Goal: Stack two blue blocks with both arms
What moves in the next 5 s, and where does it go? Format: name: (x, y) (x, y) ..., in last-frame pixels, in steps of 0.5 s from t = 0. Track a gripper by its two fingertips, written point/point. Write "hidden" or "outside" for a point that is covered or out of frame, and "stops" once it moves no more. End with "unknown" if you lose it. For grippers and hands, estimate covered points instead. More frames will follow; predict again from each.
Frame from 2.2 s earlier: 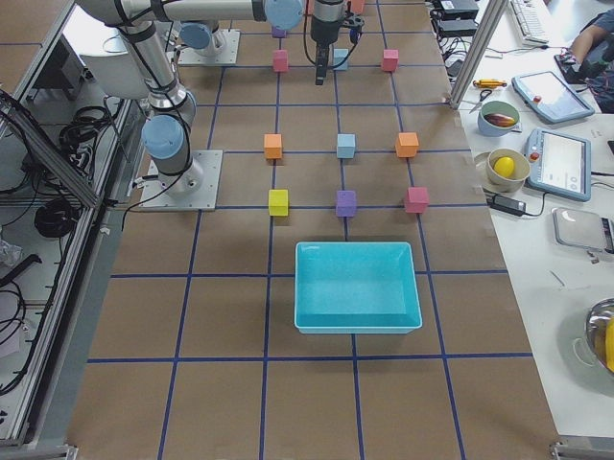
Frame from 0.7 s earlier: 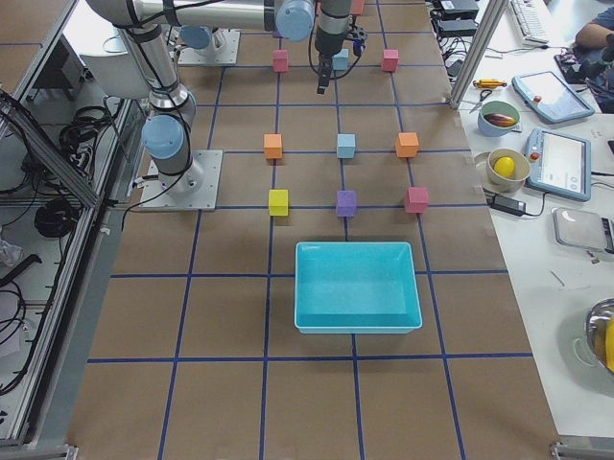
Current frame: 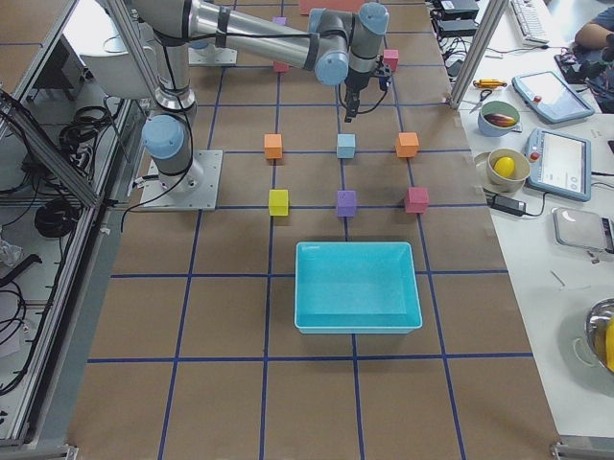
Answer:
light blue block: (345, 146) (345, 146) (345, 146) (345, 146) (342, 138) (333, 118) (324, 98) stops
robot's left gripper: outside outside outside outside outside outside outside outside outside outside (340, 11)/(343, 23)
robot's right gripper: (347, 103)/(347, 121) (353, 122)/(353, 140) (345, 130)/(345, 148) (348, 133)/(348, 150) (348, 136)/(348, 147) (343, 110)/(343, 121) (326, 88)/(326, 97) (321, 88)/(321, 97) (319, 91)/(319, 100) (320, 91)/(320, 100) (325, 86)/(325, 101)

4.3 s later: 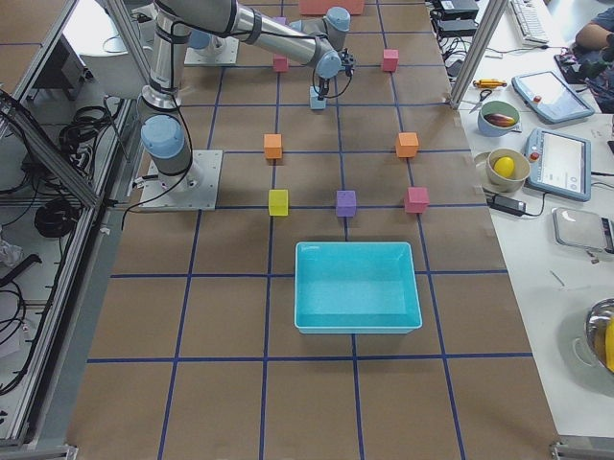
light blue block: hidden hidden hidden hidden hidden hidden (325, 75) (325, 78) (323, 83) (322, 85) (320, 87)
robot's left gripper: outside (339, 0)/(341, 12) (340, 31)/(341, 43) (339, 43)/(341, 55) (339, 49)/(340, 60) (339, 56)/(340, 62) (331, 65)/(332, 71) (322, 73)/(324, 79) (321, 77)/(323, 83) (319, 80)/(322, 87) (322, 71)/(326, 83)
robot's right gripper: (320, 91)/(320, 99) (323, 90)/(323, 101) (331, 82)/(331, 99) (341, 79)/(342, 97) (338, 79)/(339, 97) (338, 75)/(338, 93) (335, 69)/(334, 87) (333, 64)/(331, 83) (328, 62)/(328, 81) (324, 63)/(326, 82) (323, 63)/(325, 83)

